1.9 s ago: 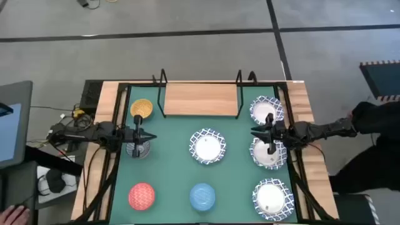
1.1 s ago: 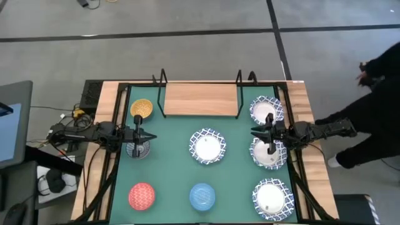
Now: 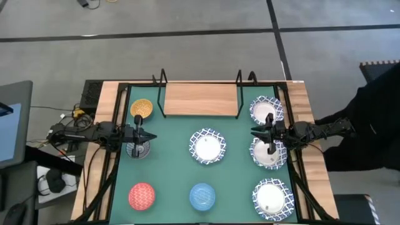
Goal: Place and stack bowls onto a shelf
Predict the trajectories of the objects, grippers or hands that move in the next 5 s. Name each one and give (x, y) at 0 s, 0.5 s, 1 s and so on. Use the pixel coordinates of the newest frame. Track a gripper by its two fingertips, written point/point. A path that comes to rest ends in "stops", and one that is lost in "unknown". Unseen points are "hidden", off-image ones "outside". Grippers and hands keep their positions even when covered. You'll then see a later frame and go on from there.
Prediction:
yellow patterned bowl: (141, 109) (141, 109) (141, 109) (141, 109) (141, 109) (141, 109) (143, 110) (145, 111) (136, 97) (162, 83) (182, 90)
robot's left gripper: (157, 137)/(157, 137) (154, 120)/(154, 120) (143, 102)/(145, 103) (142, 92)/(149, 95) (138, 91)/(144, 93) (134, 101)/(140, 105) (135, 104)/(140, 108) (135, 108)/(135, 108) (123, 95)/(123, 95) (158, 64)/(158, 64) (182, 84)/(182, 84)
robot's right gripper: (251, 133)/(251, 129) (255, 128)/(255, 124) (260, 117)/(259, 115) (251, 121)/(251, 119) (250, 112)/(251, 111) stops

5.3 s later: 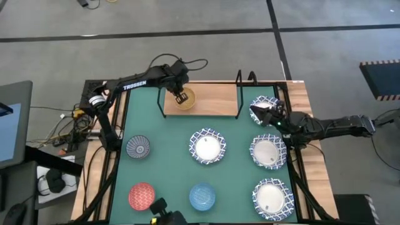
light blue bowl: (202, 197) (202, 197) (202, 197) (202, 197) (202, 197) (204, 195) (205, 180) (203, 159) (198, 147) (194, 139) (188, 119)
robot's left gripper: (180, 89)/(180, 89) (173, 84)/(176, 87) (180, 87)/(182, 92) (177, 126)/(179, 131) (170, 145)/(172, 151) (169, 149)/(171, 155) (172, 149)/(173, 155) (187, 137)/(189, 144) (192, 131)/(193, 137) (189, 126)/(190, 128) (188, 119)/(188, 119)
robot's right gripper: (250, 107)/(251, 107) (228, 117)/(230, 115) (212, 146)/(215, 141) (209, 172)/(211, 165) (205, 189)/(208, 181) (208, 187)/(210, 183) (209, 174)/(210, 173) (211, 146)/(212, 146) (205, 135)/(205, 135) (201, 128)/(202, 127) (198, 125)/(199, 124)

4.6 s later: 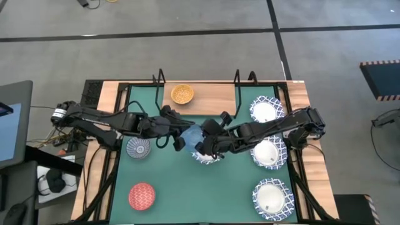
light blue bowl: (193, 138) (187, 115) (184, 96) (183, 90) (180, 93) (179, 94) (178, 95) (178, 96) (178, 96) stops
robot's left gripper: (189, 125)/(190, 126) (187, 114)/(187, 114) (171, 78)/(171, 78) (176, 84)/(176, 84) (175, 86)/(177, 88) (166, 76)/(170, 79) (166, 82)/(169, 84) (166, 83)/(168, 85) (167, 79)/(168, 80) (171, 86)/(171, 86) (168, 91)/(168, 91)
robot's right gripper: (200, 128)/(201, 127) (198, 122)/(199, 121) (209, 104)/(211, 101) (219, 97)/(221, 95) (211, 97)/(214, 95) (209, 100)/(213, 97) stops

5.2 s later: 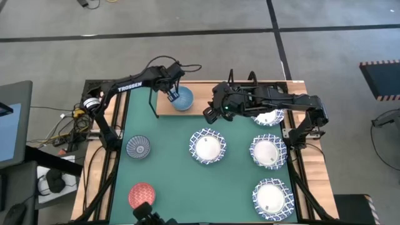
gray striped bowl: (138, 147) (138, 147) (138, 147) (138, 147) (138, 147) (140, 147) (143, 147) (145, 150) (147, 150) (153, 139) (159, 128)
robot's left gripper: (167, 85)/(167, 85) (166, 73)/(166, 73) (151, 107)/(151, 107) (133, 122)/(135, 125) (130, 126)/(132, 130) (128, 126)/(130, 131) (128, 125)/(130, 129) (128, 125)/(130, 129) (128, 124)/(130, 129) (147, 119)/(148, 123) (155, 118)/(157, 122)
robot's right gripper: (208, 102)/(212, 99) (198, 112)/(202, 108) (176, 128)/(179, 124) (158, 145)/(163, 140) (148, 146)/(154, 143) (149, 144)/(156, 141) (152, 149)/(155, 146) (155, 145)/(156, 145) (158, 145)/(158, 145) (168, 124)/(168, 123) (170, 120)/(171, 120)

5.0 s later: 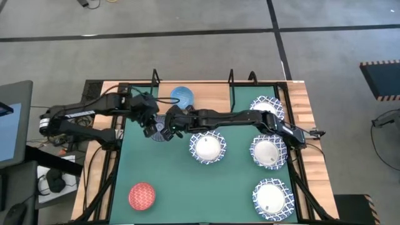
gray striped bowl: (159, 128) (159, 130) (163, 128) (178, 108) (182, 100) (180, 97) (179, 94) stops
robot's left gripper: (155, 118)/(157, 122) (159, 120)/(160, 121) (162, 119)/(162, 120) (176, 95)/(177, 95) (179, 91)/(179, 91) (176, 87)/(176, 88) (174, 82)/(177, 85) (171, 76)/(174, 79) (168, 77)/(171, 80) (189, 83)/(191, 87) (189, 89)/(191, 94)
robot's right gripper: (170, 120)/(171, 120) (172, 120)/(173, 120) (179, 116)/(182, 113) (206, 98)/(211, 93) (222, 100)/(227, 95) stops

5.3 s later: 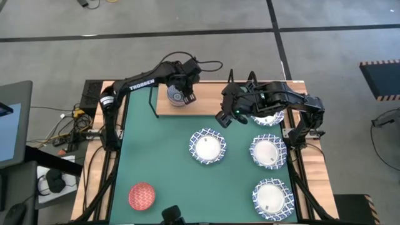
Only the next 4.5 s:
red patterned bowl: (142, 196) (142, 196) (142, 196) (142, 196) (142, 196) (142, 196) (142, 196) (146, 194) (149, 195) (150, 195)
robot's left gripper: (187, 86)/(189, 90) (171, 82)/(174, 86) (167, 80)/(170, 85) (154, 97)/(158, 101) (139, 124)/(142, 129) (142, 135)/(143, 141) (143, 150)/(143, 156) (140, 156)/(139, 161) stops
robot's right gripper: (222, 104)/(227, 99) (222, 104)/(227, 98) (221, 103)/(226, 98) (209, 119)/(212, 112) (166, 152)/(170, 147) (160, 176)/(164, 173) (150, 188)/(156, 184) (154, 191)/(159, 186) (158, 188)/(159, 187) (159, 188)/(159, 188)

